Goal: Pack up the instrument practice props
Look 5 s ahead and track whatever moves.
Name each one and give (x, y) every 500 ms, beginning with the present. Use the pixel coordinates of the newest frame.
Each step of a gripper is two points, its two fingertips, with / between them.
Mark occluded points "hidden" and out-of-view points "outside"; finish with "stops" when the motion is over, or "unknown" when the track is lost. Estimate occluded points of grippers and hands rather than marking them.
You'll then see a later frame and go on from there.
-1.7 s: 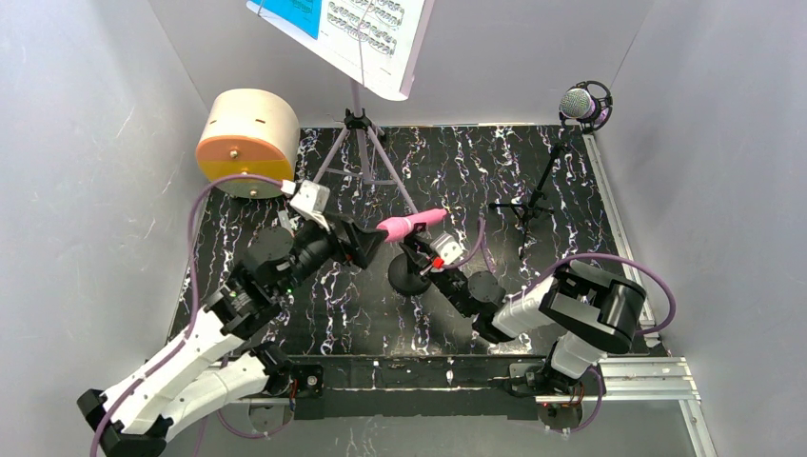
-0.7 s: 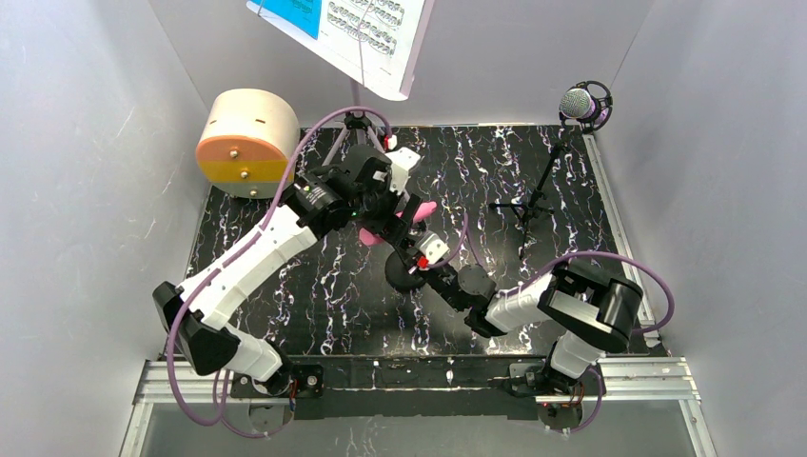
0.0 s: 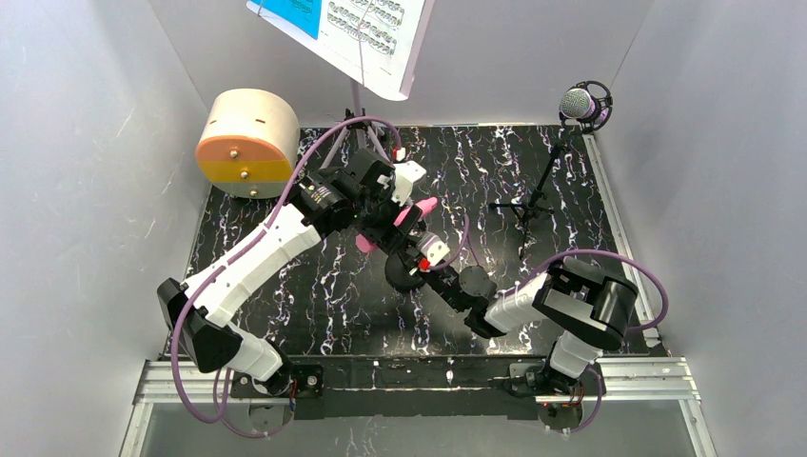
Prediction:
pink toy microphone: (396, 225) (399, 224) (400, 223) (400, 223) (398, 223) (393, 225) (384, 223) (367, 215) (340, 239) (334, 252) (351, 259)
black round-base microphone stand: (406, 259) (406, 259) (406, 259) (406, 259) (406, 258) (405, 258) (405, 256) (405, 251) (412, 247) (419, 243) (419, 238)
robot's left gripper: (379, 228)/(402, 245) (377, 230)/(396, 245) (376, 229)/(396, 245) (383, 232)/(395, 241) (380, 231)/(392, 241) (375, 234)/(387, 244) (369, 235)/(381, 245) (339, 245)/(352, 256) (313, 249)/(328, 260) (325, 252)/(339, 263) (338, 253)/(351, 264)
robot's right gripper: (392, 241)/(400, 233) (395, 240)/(403, 233) (395, 240)/(403, 232) (395, 239)/(403, 232) (395, 241)/(403, 233) (394, 242)/(401, 234) (395, 242)/(402, 234) (403, 235)/(410, 227) (407, 231)/(414, 224) (420, 239)/(439, 220) (422, 265)/(437, 241)

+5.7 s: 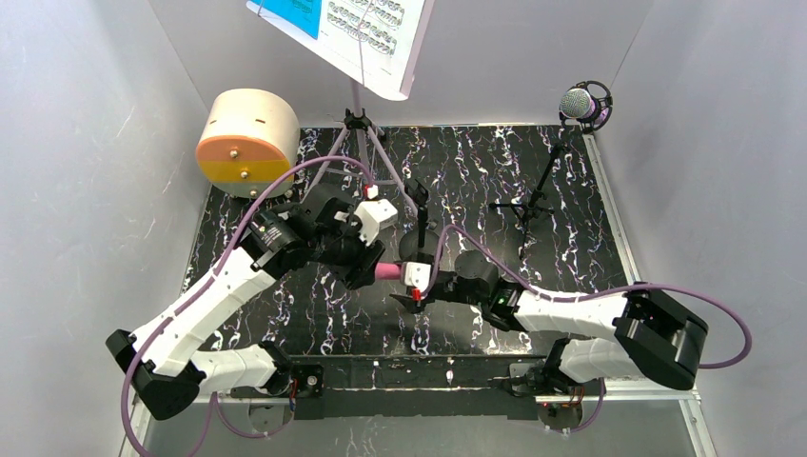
pink toy microphone: (376, 270) (377, 275) (376, 271) (374, 254) (372, 244) (358, 239) (329, 235) (281, 234) (240, 234) (247, 238) (253, 223)
robot's left gripper: (364, 269)/(374, 281) (366, 272)/(376, 283) (352, 236)/(378, 253) (336, 234)/(366, 237) (369, 243)/(386, 243) (371, 238)/(379, 237) (320, 224)/(328, 219) (257, 226)/(260, 216) (227, 238)/(226, 228) (234, 243)/(233, 234) (244, 227)/(242, 215)
robot's right gripper: (389, 295)/(393, 264) (388, 288)/(390, 272) (386, 290)/(390, 275) (381, 279)/(390, 269) (371, 280)/(379, 271) (374, 277)/(389, 264) (397, 272)/(423, 252) (423, 265)/(453, 247) stops

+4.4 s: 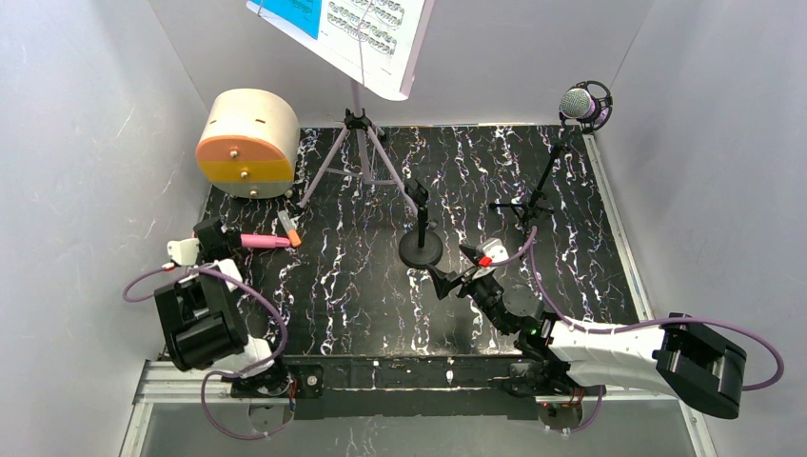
pink toy microphone: (246, 240) (252, 225) (255, 214) stops
black round-base microphone stand: (420, 231) (420, 231) (420, 231) (420, 231) (420, 231) (420, 231) (420, 231) (420, 231) (417, 231) (385, 232) (294, 240)
robot's left gripper: (232, 243)/(231, 234) (243, 228)/(242, 219) (246, 229)/(242, 206) (245, 236)/(245, 209) (295, 222)/(307, 200) (360, 239)/(378, 235) (403, 231)/(419, 240) (422, 227)/(431, 236) (429, 226)/(433, 230) (398, 226)/(402, 229) (303, 211)/(309, 210)
robot's right gripper: (428, 264)/(459, 246) (427, 264)/(459, 245) (427, 264)/(459, 246) (434, 263)/(466, 244) (444, 266)/(477, 248) (447, 269)/(479, 248) (447, 272)/(478, 249) stops

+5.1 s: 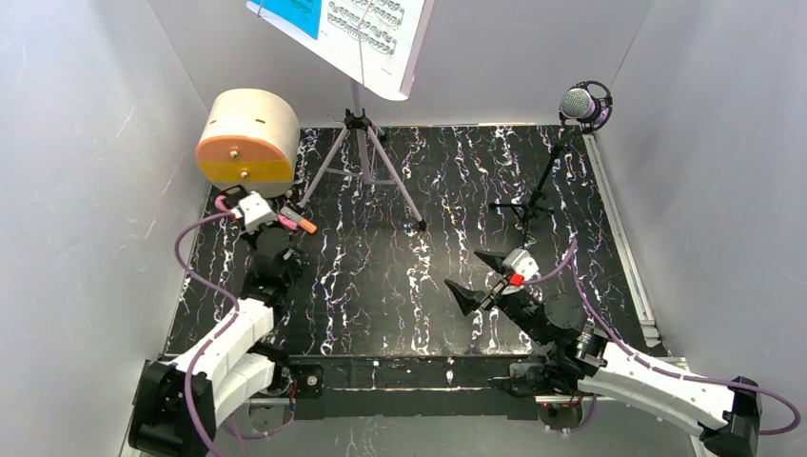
black round-base microphone stand: (262, 242) (202, 259) (199, 259) stops
purple microphone on black tripod: (556, 162) (556, 162) (556, 162) (556, 162) (556, 162) (556, 162) (556, 162) (556, 162) (556, 162) (554, 163) (530, 171)
robot's left gripper: (259, 217)/(265, 214) (193, 247)/(197, 242) (194, 246)/(197, 241) (189, 255)/(196, 245) (176, 259)/(193, 228) (186, 229)/(216, 199) (251, 210)/(290, 201) (292, 218)/(330, 223) (298, 222)/(336, 231) (301, 223)/(338, 233) (313, 226)/(348, 239)
robot's right gripper: (444, 280)/(473, 253) (443, 283)/(470, 255) (443, 286)/(469, 257) (448, 286)/(473, 257) (449, 282)/(476, 256) (446, 263)/(479, 244) (450, 237)/(486, 225) (529, 187)/(566, 194) (535, 173)/(565, 177) (532, 174)/(542, 173) (509, 187)/(513, 186)

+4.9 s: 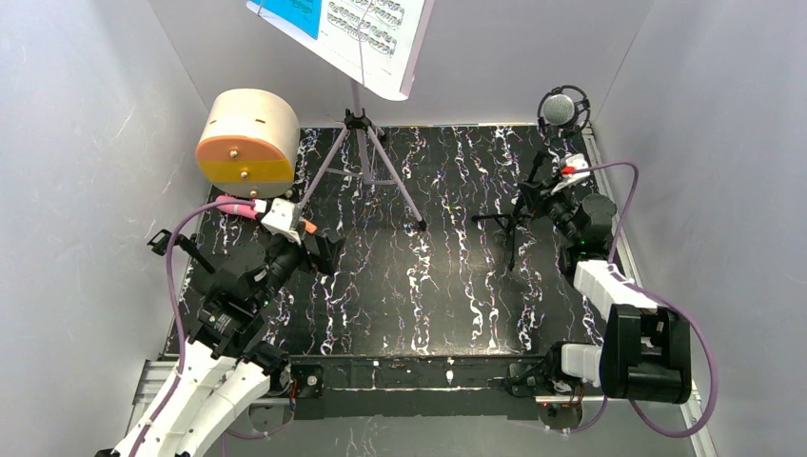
purple microphone on black tripod: (537, 169) (481, 184) (426, 200) (380, 212) (380, 212) (379, 212) (377, 210) (384, 218) (389, 221) (387, 221) (381, 213)
robot's left gripper: (310, 225)/(346, 237) (324, 226)/(357, 242) (331, 227)/(362, 246) (338, 223)/(368, 242) (361, 223)/(386, 235) (376, 208)/(394, 218) (390, 218)/(391, 219) (397, 228)/(398, 230) (401, 229)/(402, 231) (397, 230)/(398, 232) (391, 219)/(392, 221)
robot's right gripper: (518, 182)/(522, 180) (457, 224)/(460, 221) (398, 241)/(400, 237) (372, 234)/(374, 230) (379, 251)/(389, 228) (394, 262)/(402, 242) (397, 265)/(403, 249) (394, 267)/(396, 253) (395, 262)/(395, 254) (392, 261)/(392, 252) (386, 252)/(387, 242)

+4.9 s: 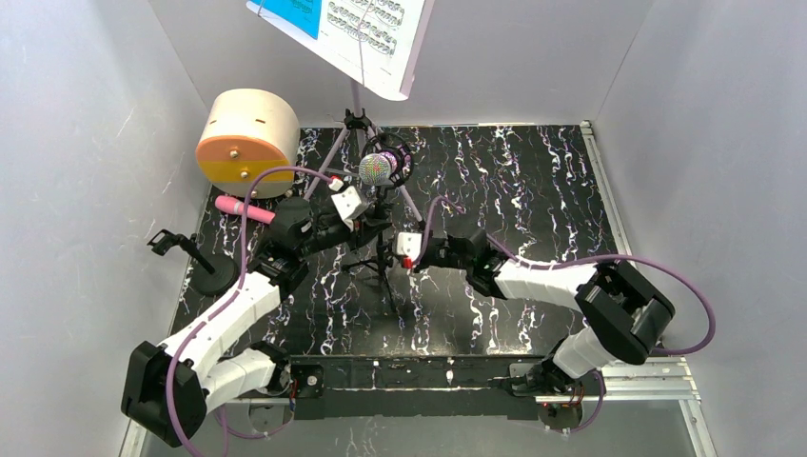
robot's left gripper: (391, 220)/(392, 222) (391, 218)/(392, 220) (377, 218)/(387, 233) (365, 211)/(381, 225) (379, 216)/(382, 218) (382, 219)/(384, 220) (386, 223)/(387, 224) (386, 223)/(387, 225) (383, 220)/(385, 222) stops
robot's right gripper: (386, 253)/(387, 243) (387, 251)/(388, 241) (387, 271)/(397, 248) (385, 259)/(400, 246) (388, 246)/(401, 243) (383, 249)/(391, 248) stops

